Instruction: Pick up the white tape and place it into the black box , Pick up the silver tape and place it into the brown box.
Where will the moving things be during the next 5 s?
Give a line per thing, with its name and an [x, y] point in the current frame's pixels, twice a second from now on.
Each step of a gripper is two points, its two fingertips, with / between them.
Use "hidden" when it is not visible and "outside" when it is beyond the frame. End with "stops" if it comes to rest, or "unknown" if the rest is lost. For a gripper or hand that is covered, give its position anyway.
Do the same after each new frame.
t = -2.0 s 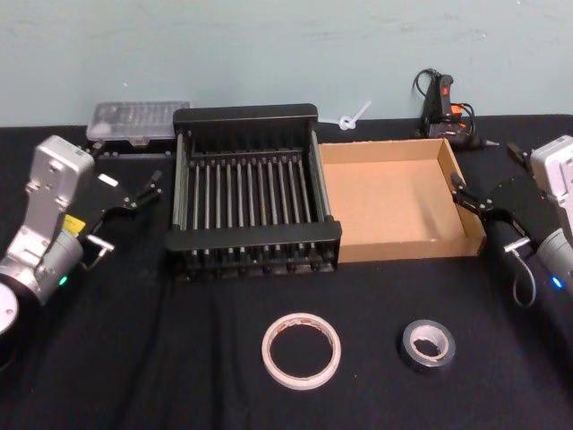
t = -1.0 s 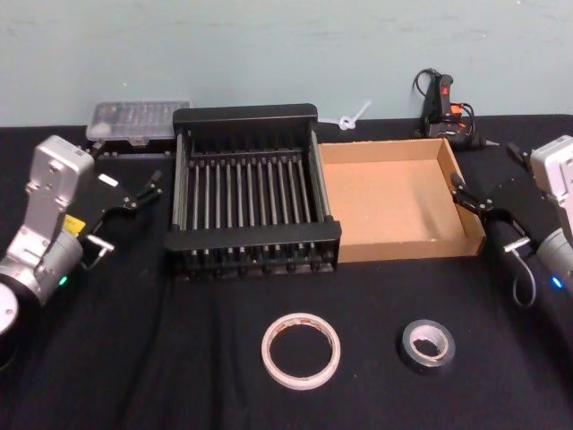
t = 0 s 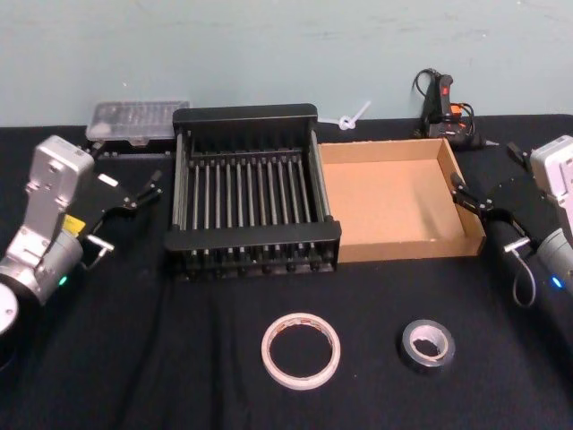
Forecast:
robot's right gripper: [455, 173]/[507, 147] [454, 172]/[506, 147] [444, 180]/[496, 154] [433, 208]/[483, 182] [431, 256]/[478, 227] [430, 292]/[473, 260] [427, 326]/[467, 290] [426, 329]/[466, 294] [421, 331]/[459, 295] stops

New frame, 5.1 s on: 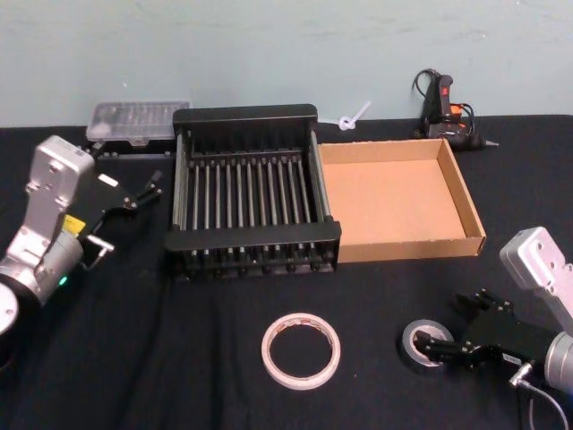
silver tape roll: [425, 346] [425, 346] [429, 341] [432, 332] [432, 310] [432, 252] [420, 198] [403, 174] [398, 181] [397, 193] [396, 199]
robot's right gripper: [418, 333]/[456, 297] [421, 329]/[452, 299] [431, 320]/[444, 308] [436, 317]/[442, 312] [439, 296]/[445, 290] [445, 232]/[451, 226] [434, 174]/[441, 169] [417, 155]/[424, 151] [413, 163]/[420, 160] [408, 164]/[423, 157] [398, 168]/[432, 152]

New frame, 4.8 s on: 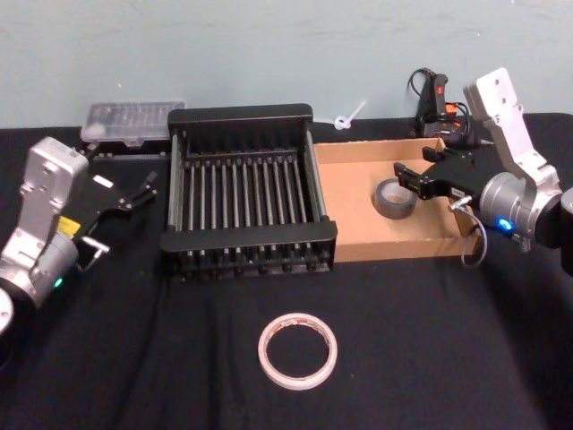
robot's right gripper: [402, 166]/[427, 154] [394, 170]/[436, 150] [394, 170]/[436, 150] [396, 172]/[438, 149] [399, 218]/[439, 187] [377, 284]/[410, 244] [335, 314]/[361, 268] [309, 329]/[329, 280] [297, 338]/[315, 289] [295, 341]/[313, 292] [295, 343]/[314, 295]

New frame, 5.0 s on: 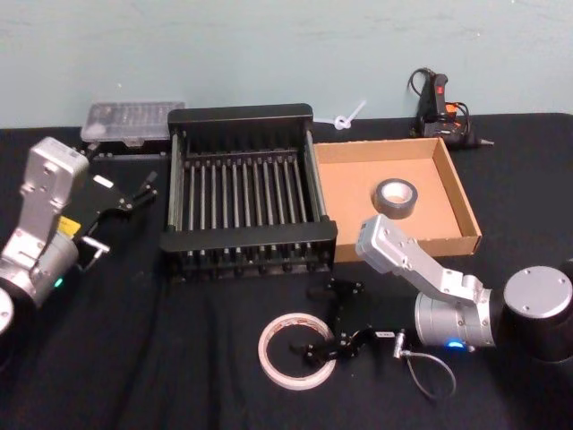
white tape roll: [300, 351] [300, 351] [300, 351] [301, 341] [302, 324] [303, 306] [291, 250] [274, 184] [265, 166] [262, 165] [260, 187]
robot's right gripper: [296, 342]/[314, 294] [296, 339]/[313, 295] [300, 329]/[309, 305] [306, 320]/[309, 314] [305, 316]/[307, 310] [304, 279]/[306, 273] [295, 209]/[297, 203] [282, 148]/[285, 143] [275, 138]/[279, 134] [276, 141]/[280, 137] [269, 143]/[282, 133]

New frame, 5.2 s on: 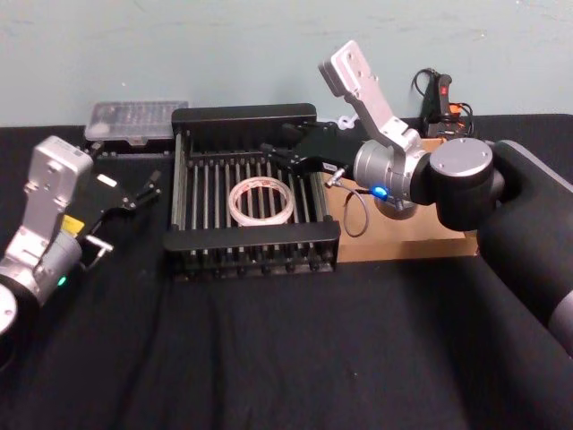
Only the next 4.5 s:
robot's right gripper: [265, 146]/[284, 130] [258, 153]/[292, 124] [257, 154]/[293, 124] [266, 146]/[302, 116] [318, 145]/[357, 116] [385, 160]/[429, 137] [407, 169]/[454, 146] stops

